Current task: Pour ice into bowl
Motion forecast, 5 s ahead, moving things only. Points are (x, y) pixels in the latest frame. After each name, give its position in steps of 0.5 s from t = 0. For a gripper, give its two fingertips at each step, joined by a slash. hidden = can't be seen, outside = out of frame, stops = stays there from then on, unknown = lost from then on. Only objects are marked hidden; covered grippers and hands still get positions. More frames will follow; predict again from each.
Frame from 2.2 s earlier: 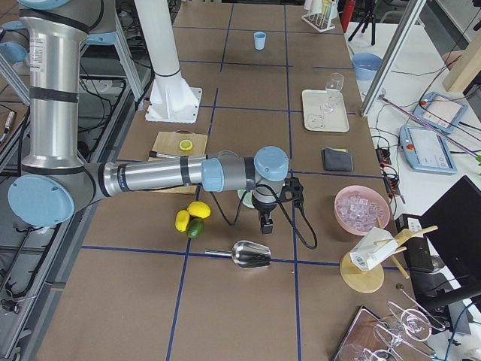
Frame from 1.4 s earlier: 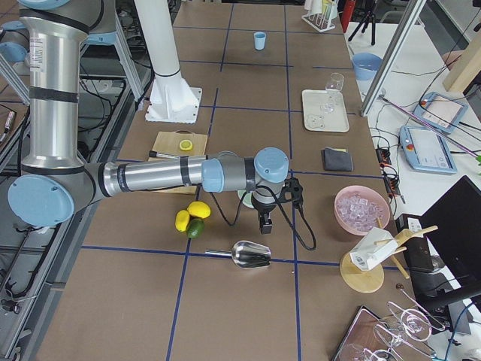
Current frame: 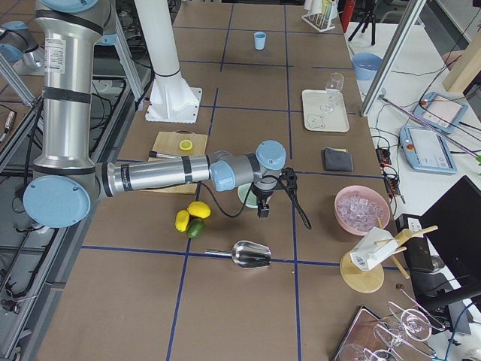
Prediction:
pale green bowl: (253, 195) (255, 195) (257, 185) (259, 173) (260, 162) (260, 129) (258, 104) (258, 97) (257, 90) stops
robot's right gripper: (257, 191)/(260, 213) (260, 195)/(260, 213) (255, 198)/(255, 215) (254, 202)/(255, 204) (257, 177)/(257, 178) (260, 138)/(260, 139) (251, 105)/(251, 106) (250, 94)/(250, 94) (250, 94)/(249, 95) (255, 84)/(249, 94) (264, 80)/(256, 95)

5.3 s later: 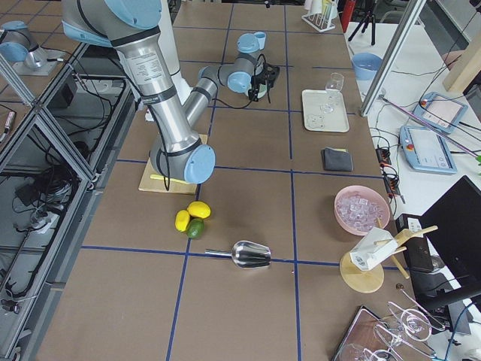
robot's left gripper: (273, 5)/(268, 8) (265, 11)/(263, 15) (259, 16)/(258, 21) (253, 26)/(251, 33) (251, 30)/(249, 36) (253, 34)/(252, 41) (254, 38)/(253, 45) (257, 36)/(257, 43) (260, 36)/(259, 43) (262, 37)/(262, 44) (264, 37)/(264, 45)

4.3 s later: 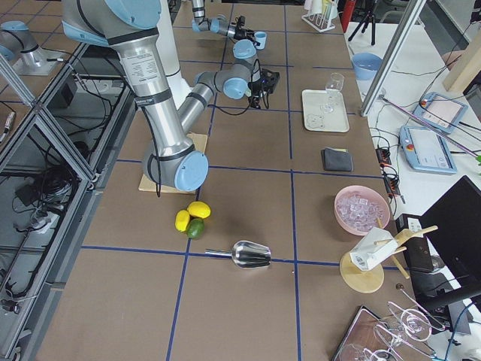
light blue cup: (260, 41) (261, 40) (262, 40) (263, 41) (264, 45) (263, 53) (259, 62) stops
robot's left gripper: (261, 37)/(260, 44) (263, 37)/(264, 45) (265, 38)/(265, 45) (267, 39)/(266, 45) (271, 44)/(268, 52) (270, 51)/(265, 61) (265, 62)/(259, 72) (266, 66)/(260, 76) (268, 63)/(263, 71) (267, 64)/(264, 68) (266, 64)/(264, 66)

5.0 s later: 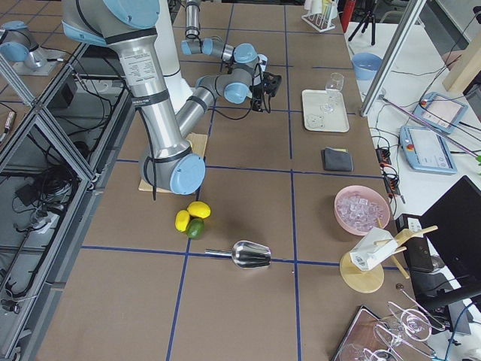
light blue cup: (260, 62) (259, 59) (259, 56) (258, 47) (257, 38) (256, 32) (257, 35) (258, 37) (260, 39) stops
robot's left gripper: (266, 63)/(264, 66) (267, 57)/(264, 63) (267, 52)/(263, 61) (264, 42)/(261, 53) (262, 36)/(261, 44) (261, 32)/(260, 37) (261, 35)/(260, 40) (262, 37)/(261, 42) (265, 39)/(265, 45) stops

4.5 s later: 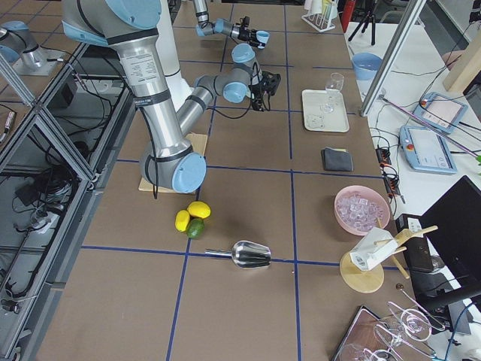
robot's left gripper: (266, 38)/(265, 45) (266, 38)/(265, 45) (265, 38)/(264, 45) (262, 37)/(261, 46) (257, 36)/(254, 43) (249, 29)/(243, 35) (243, 22)/(236, 27) (253, 13)/(245, 20) (270, 5)/(262, 13) (277, 2)/(269, 9) (277, 2)/(269, 9)
robot's right gripper: (269, 94)/(262, 110) (268, 94)/(261, 110) (268, 94)/(261, 110) (268, 94)/(261, 110) (268, 94)/(261, 110) (268, 93)/(261, 109) (265, 88)/(259, 104) (259, 84)/(254, 100) (253, 83)/(248, 98) (256, 88)/(250, 100) (254, 91)/(250, 101)

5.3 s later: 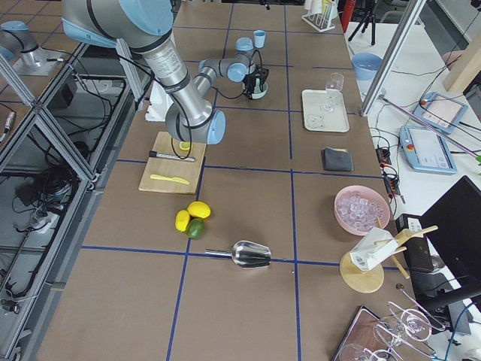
pale green bowl: (256, 89) (259, 87) (259, 103) (258, 121) (257, 139) (254, 164) (250, 187) (250, 187) (250, 188) hidden hidden
robot's left gripper: (277, 2)/(269, 9) (275, 2)/(268, 9) (273, 4)/(267, 11) (276, 5)/(272, 13) outside/(278, 3) outside/(281, 0) stops
robot's right gripper: (252, 95)/(250, 100) (253, 95)/(252, 96) (253, 101)/(253, 101) (253, 116)/(253, 117) (255, 147)/(255, 148) (250, 176)/(250, 177) (249, 198)/(249, 199) (248, 199)/(248, 201) (250, 194)/(249, 200) (259, 187)/(257, 208) (269, 202)/(269, 226)

